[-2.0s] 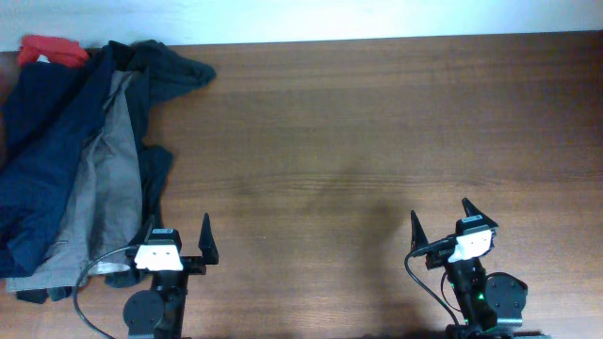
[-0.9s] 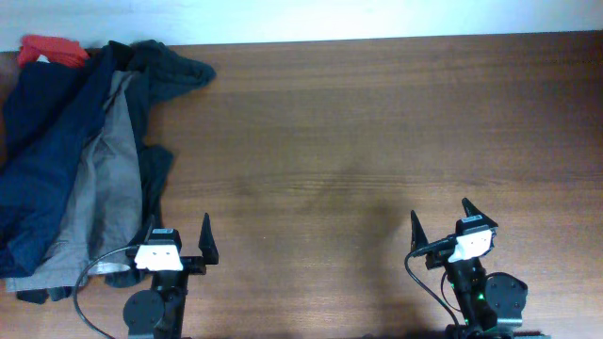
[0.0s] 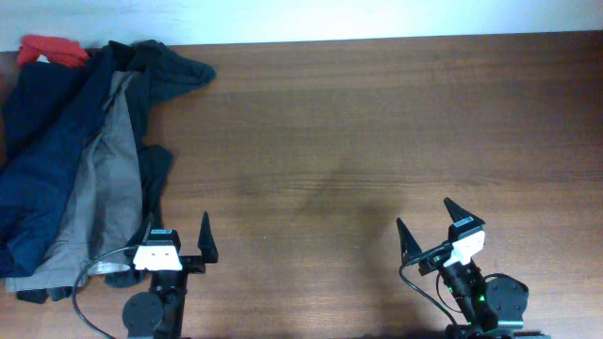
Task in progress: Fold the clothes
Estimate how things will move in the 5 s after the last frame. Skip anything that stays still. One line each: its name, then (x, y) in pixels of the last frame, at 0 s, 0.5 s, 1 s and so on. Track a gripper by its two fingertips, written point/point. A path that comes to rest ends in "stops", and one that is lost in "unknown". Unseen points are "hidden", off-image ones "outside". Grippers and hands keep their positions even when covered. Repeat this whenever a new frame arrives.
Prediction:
navy blue shorts: (49, 155) (49, 155) (49, 155) (49, 155) (49, 155) (49, 155) (49, 155) (77, 92) (332, 94) (330, 113) (388, 105)
robot's left gripper: (148, 214)/(201, 212) (151, 203)/(205, 207) (150, 151)/(207, 160) (176, 94)/(222, 94) (117, 109)/(162, 106) (52, 127)/(94, 117) (74, 138)/(76, 138) (89, 68)/(89, 68) (271, 39)/(271, 39) (327, 40)/(327, 40) (384, 40)/(384, 40)
robot's right gripper: (401, 219)/(446, 200) (408, 212)/(455, 192) (419, 128)/(469, 106) (385, 92)/(415, 84) (375, 100)/(403, 95) (345, 114)/(377, 104) (343, 116)/(375, 105) (369, 103)/(401, 96) (433, 100)/(466, 105) (444, 103)/(477, 110) (464, 102)/(496, 112)

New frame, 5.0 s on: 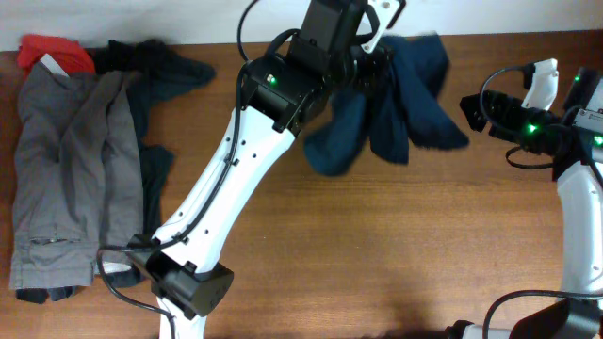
navy blue shorts: (388, 105) (400, 184) (386, 127) (370, 113) (370, 113) (370, 113) (371, 111) (373, 116) (376, 125) (380, 126) (387, 122)
robot's left gripper: (384, 40)/(384, 40) (414, 107)/(414, 107) (321, 66)/(362, 76) (309, 105)/(342, 129) (343, 132)/(366, 167) (341, 138)/(363, 169) (341, 149)/(359, 175) (337, 146)/(337, 146) (340, 66)/(340, 66) (341, 61)/(341, 62) (345, 51)/(345, 51)
robot's right gripper: (464, 102)/(496, 112) (473, 104)/(505, 116) (469, 111)/(500, 124) (469, 110)/(501, 123) (468, 113)/(499, 126) (467, 113)/(498, 127) (468, 113)/(499, 127) (467, 114)/(498, 128) (433, 122)/(464, 131) (355, 146)/(384, 143) (312, 179)/(342, 170)

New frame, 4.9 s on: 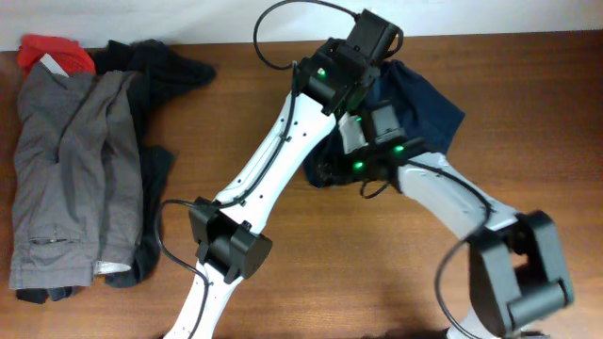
navy blue shorts: (386, 122) (388, 121) (389, 118) (377, 114) (358, 108) (338, 103) (334, 114) (338, 146) (343, 163) stops
robot's left gripper: (343, 54)/(344, 54) (347, 51)/(347, 51) (347, 52)/(347, 52) (347, 52)/(347, 52) (335, 49)/(335, 49) (253, 36)/(253, 36) (220, 64)/(221, 64) (199, 81)/(223, 82) (227, 132)/(246, 137) (237, 153)/(254, 160) (244, 159)/(246, 160)
robot's right gripper: (314, 173)/(344, 165) (319, 180)/(345, 176) (317, 169)/(344, 166) (318, 158)/(339, 156) (346, 168)/(347, 168) (392, 138)/(392, 138) (426, 128)/(426, 128) (422, 147)/(422, 147) (414, 148)/(414, 148) stops

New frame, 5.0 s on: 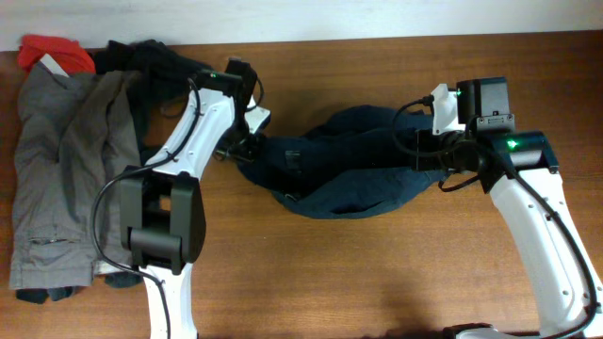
navy blue shorts: (344, 164) (349, 143) (334, 87) (331, 122) (327, 145) (322, 156) (323, 221) (327, 218) (327, 183) (330, 163) (332, 157)
robot's left gripper: (244, 159)/(246, 160) (244, 103)/(244, 103) (178, 36)/(178, 36) (169, 60)/(169, 60) (146, 73)/(146, 73) (154, 100)/(154, 100) (125, 181)/(125, 181) (159, 145)/(159, 145) (202, 103)/(202, 103) (229, 80)/(229, 80) (221, 75)/(252, 68)
robot's right gripper: (414, 148)/(414, 148) (427, 112)/(428, 112) (483, 77)/(484, 77) (485, 104)/(486, 103) (480, 100)/(481, 100) (478, 132)/(479, 132) (508, 200)/(508, 200) (447, 156)/(448, 156) (414, 110)/(414, 110) (394, 78)/(394, 78) (376, 62)/(409, 58)

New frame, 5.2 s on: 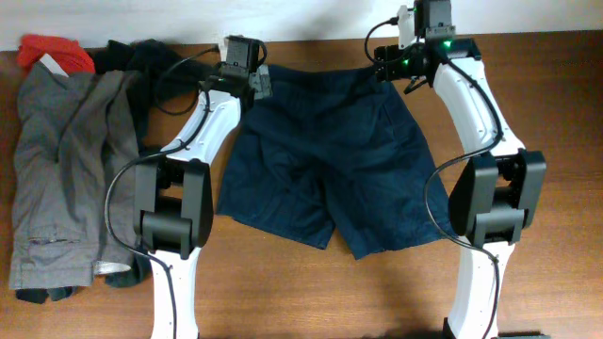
navy blue shorts: (332, 158) (332, 158) (332, 158) (332, 156) (329, 146) (327, 144) (327, 144) (327, 144) (334, 142) (342, 140) (345, 139)
robot's left gripper: (214, 83)/(254, 77) (176, 73)/(222, 63) (153, 63)/(204, 54) (153, 64)/(204, 55) (153, 67)/(204, 59) (162, 79)/(212, 73) (215, 112)/(226, 112) (245, 121)/(247, 121) (251, 131)/(253, 132) stops
robot's right gripper: (373, 64)/(407, 59) (318, 77)/(344, 62) (291, 100)/(313, 84) (300, 72)/(301, 72) (315, 27)/(319, 25) (344, 70)/(381, 59) (394, 100)/(402, 99) (390, 139)/(390, 139) (401, 145)/(401, 145) (418, 140)/(418, 140) (440, 139)/(445, 140)

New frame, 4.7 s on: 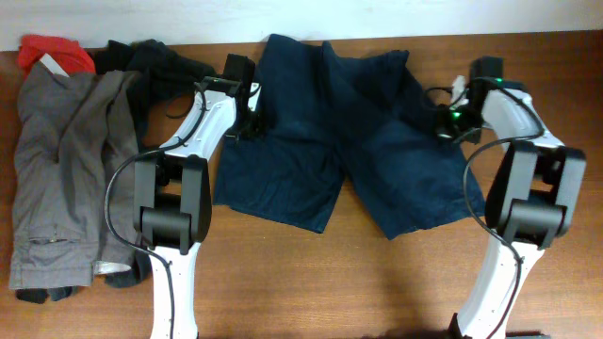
navy blue shorts: (346, 139) (344, 139) (344, 139) (345, 138) (362, 131) (372, 127) (372, 127) (372, 127) (367, 129) (348, 137) (347, 139)
robot's left gripper: (249, 130)/(250, 130) (243, 144)/(243, 144) (224, 130)/(249, 131) (215, 128)/(241, 131) (215, 124)/(241, 126) (225, 73)/(251, 75) (265, 83)/(286, 87) (276, 76)/(296, 81) (282, 82)/(282, 82) (250, 104)/(250, 104) (241, 96)/(258, 97)
robot's right gripper: (440, 137)/(440, 137) (436, 113)/(447, 116) (394, 63)/(413, 62) (394, 63)/(399, 64) (429, 40)/(431, 41) (418, 58)/(453, 68) (402, 49)/(441, 53) (380, 57)/(419, 58) (375, 62)/(414, 64) (382, 68)/(419, 69) (384, 79)/(384, 79)

